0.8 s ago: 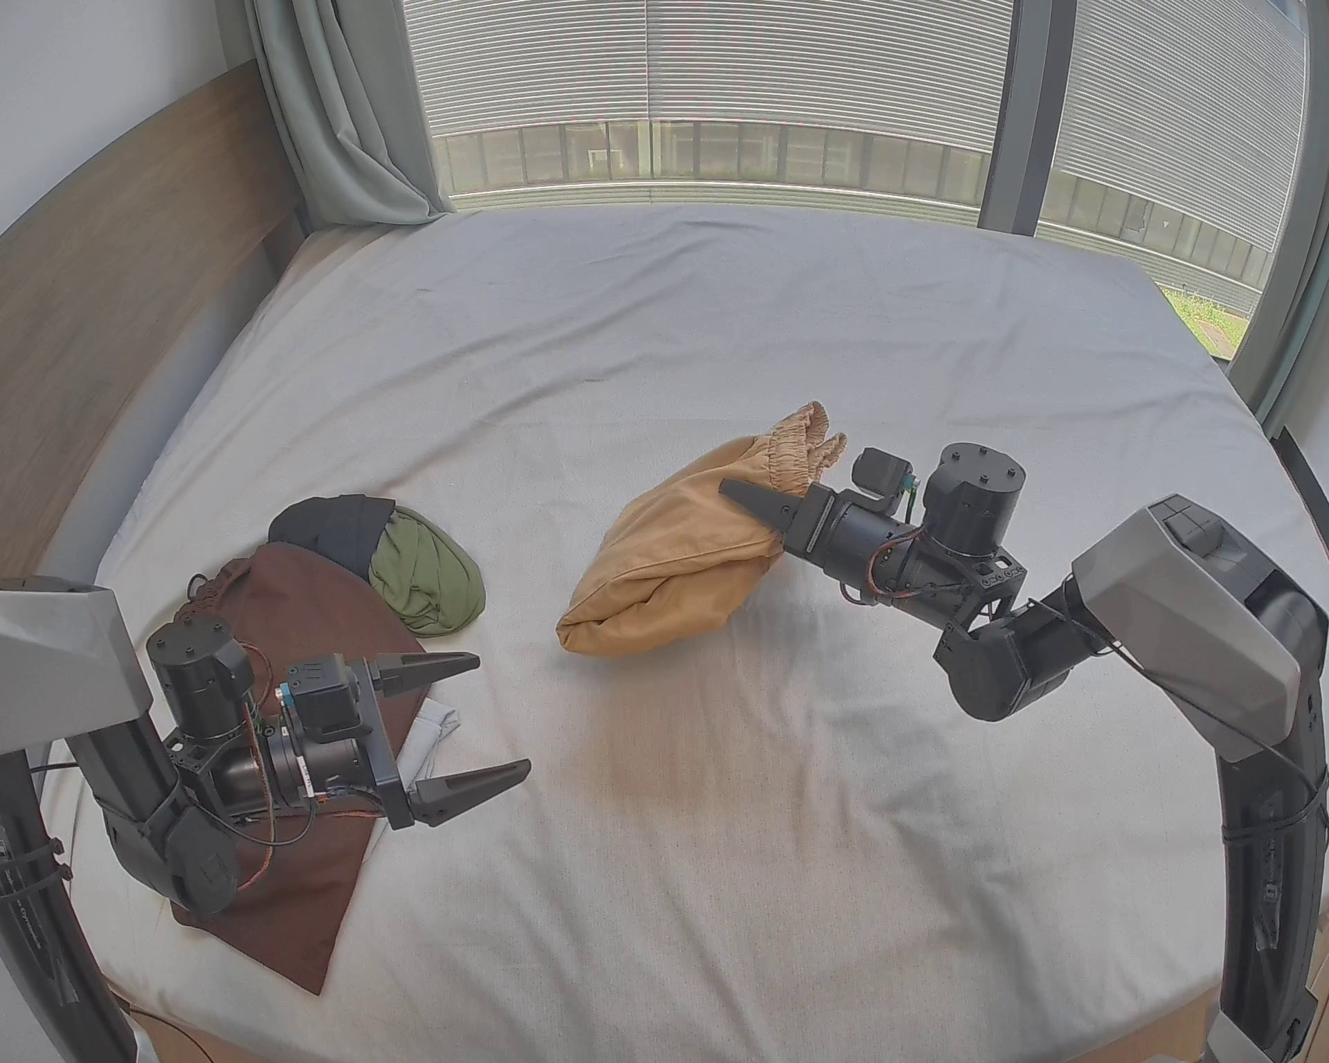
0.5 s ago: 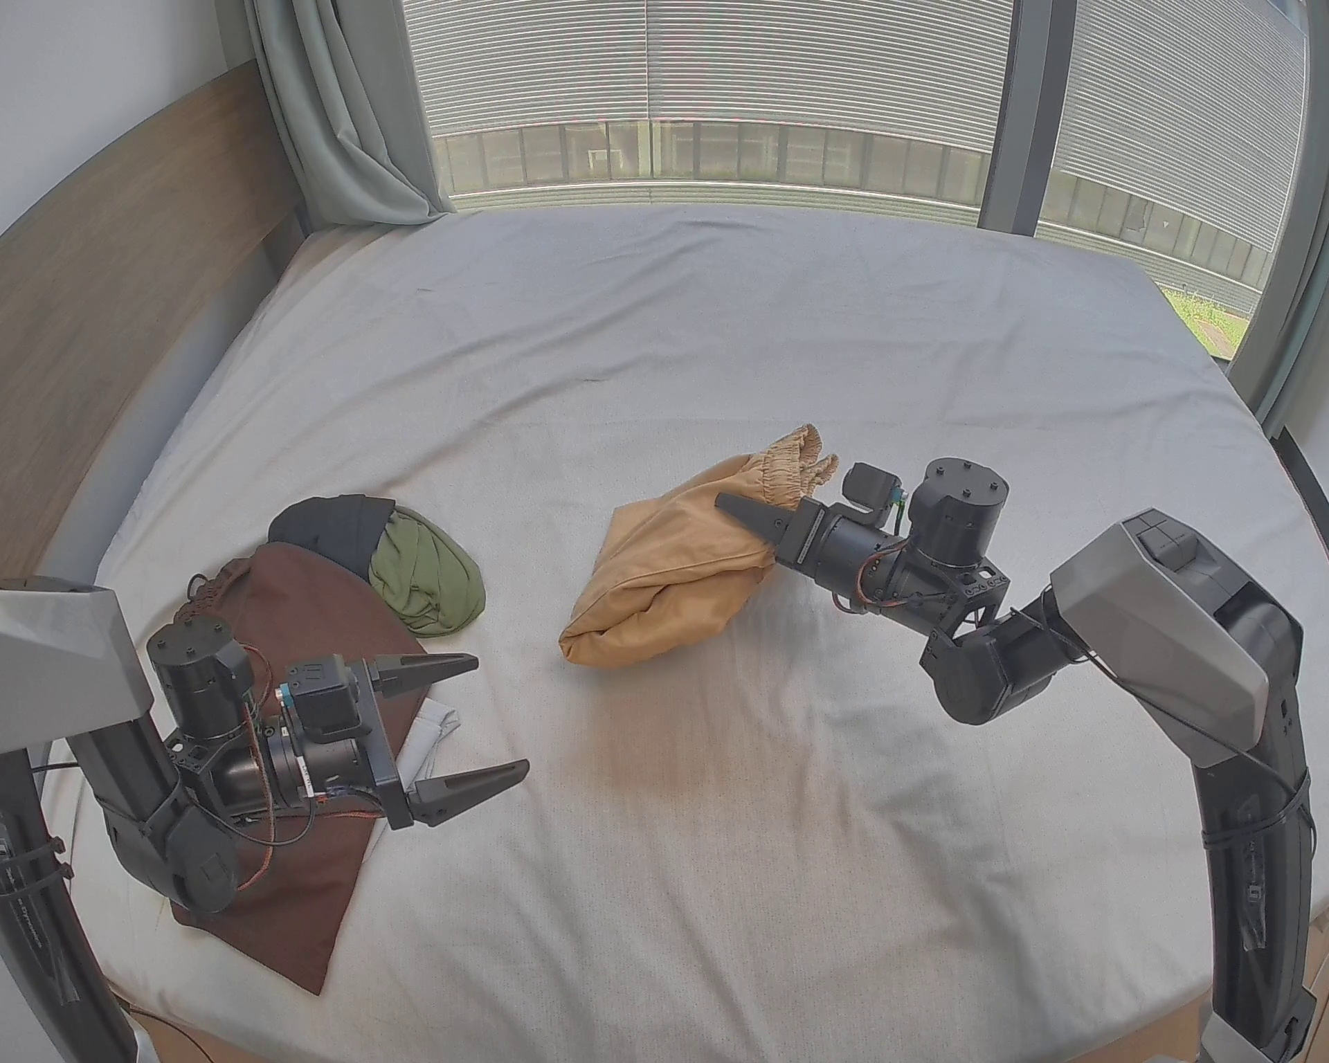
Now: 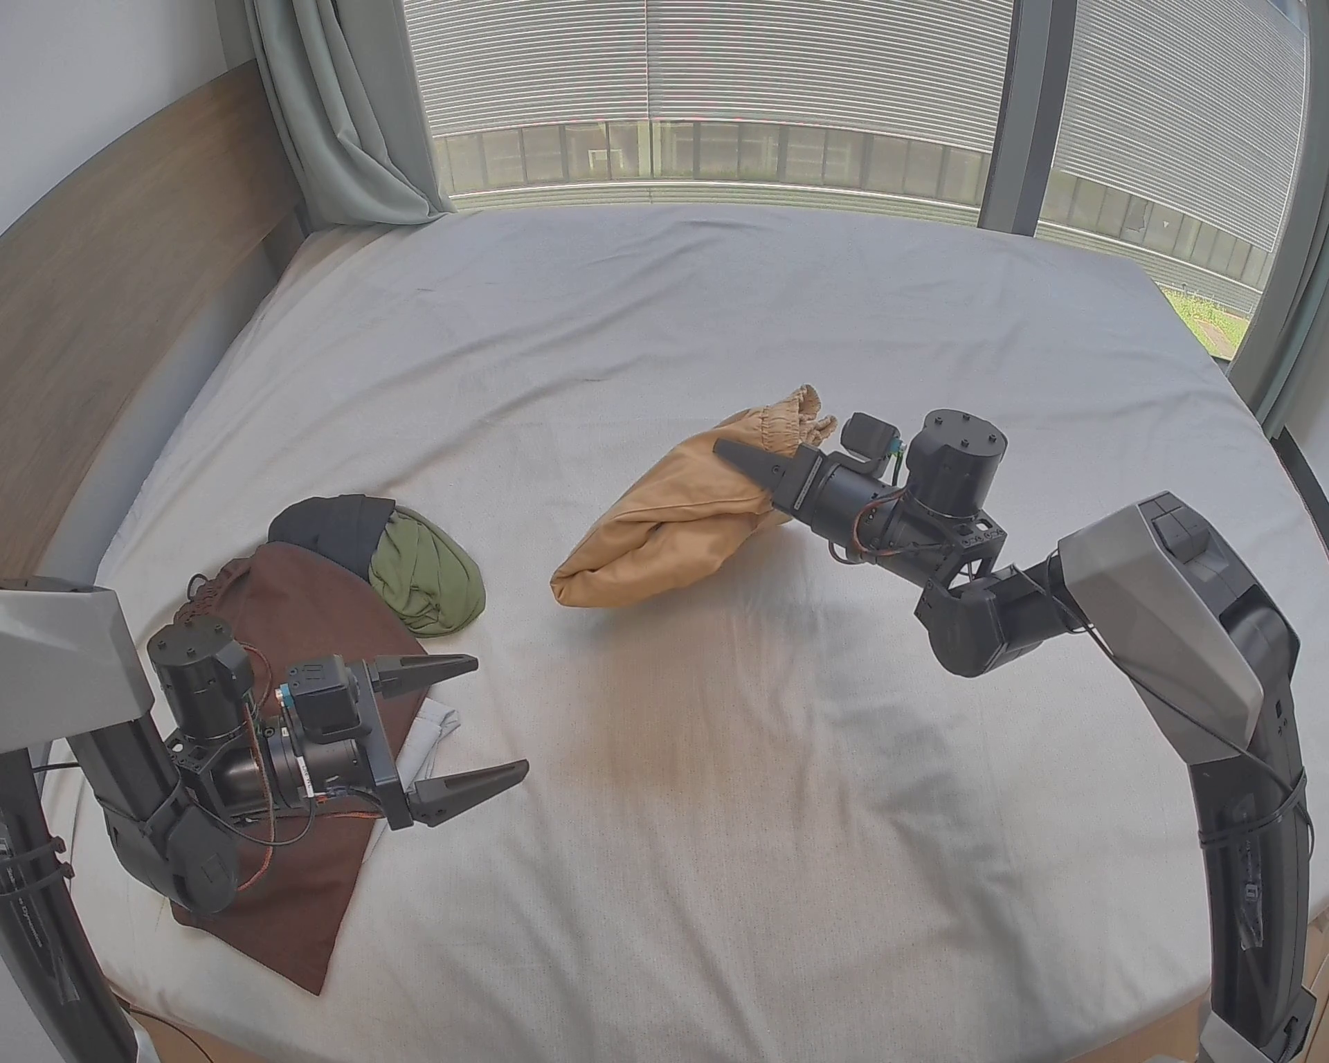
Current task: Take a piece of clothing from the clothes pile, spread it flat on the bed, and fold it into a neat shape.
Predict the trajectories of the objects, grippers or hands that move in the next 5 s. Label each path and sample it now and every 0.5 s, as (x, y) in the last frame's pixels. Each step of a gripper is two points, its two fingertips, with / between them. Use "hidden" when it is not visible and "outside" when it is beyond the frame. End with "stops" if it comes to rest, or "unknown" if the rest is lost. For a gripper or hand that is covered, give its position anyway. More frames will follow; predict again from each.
tan shorts: (687, 509) (690, 532) (693, 556) (696, 576) (700, 579) stops
robot's right gripper: (719, 441)/(728, 447) (699, 449)/(709, 454) (725, 538)/(736, 542) (747, 563)/(758, 566) (752, 582)/(763, 585) (732, 595)/(785, 605) (751, 653)/(808, 656) (738, 715)/(798, 709) (724, 639)/(775, 646) (708, 538)/(763, 559) (707, 584)/(762, 602)

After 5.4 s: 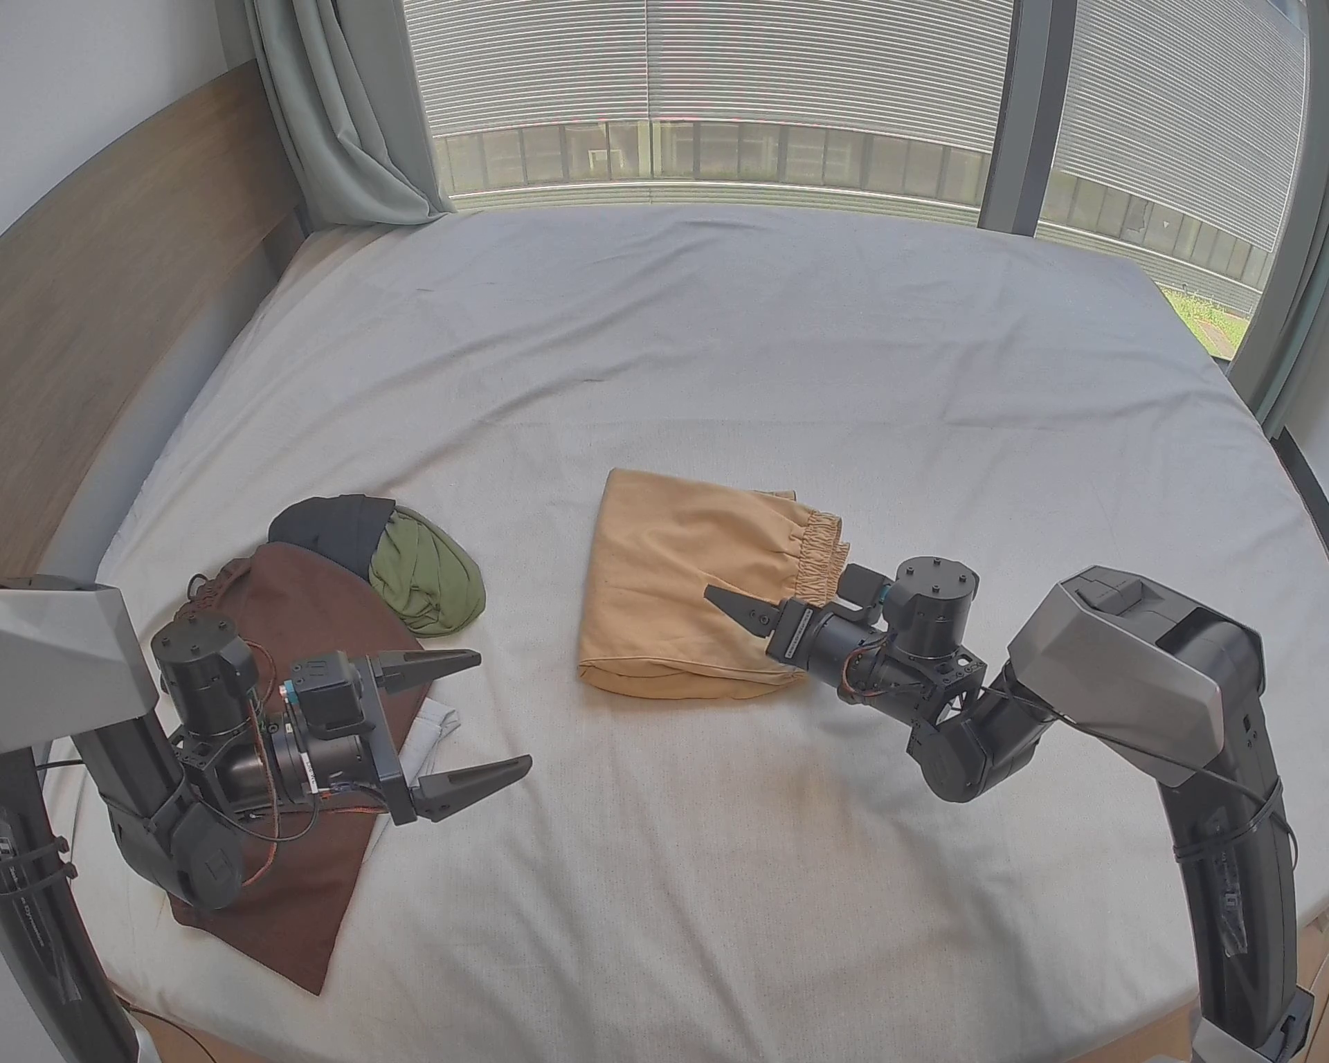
robot's left gripper: (480, 662)/(527, 762) (489, 670)/(537, 773) (454, 703)/(503, 816) (399, 713)/(462, 821) (339, 648)/(426, 731) (256, 626)/(341, 717) (173, 693)/(248, 816) (122, 833)/(201, 977) (124, 900)/(214, 1024) (104, 900)/(199, 993) (60, 886)/(158, 947)
robot's right gripper: (712, 586)/(767, 604) (733, 528)/(793, 546) (797, 627)/(873, 589) (943, 640)/(1014, 587) (1095, 633)/(1154, 576) (1208, 664)/(1261, 591) (1284, 758)/outside (1312, 855)/outside (1268, 875)/outside (1251, 891)/(1321, 841) (1250, 892)/(1320, 841)

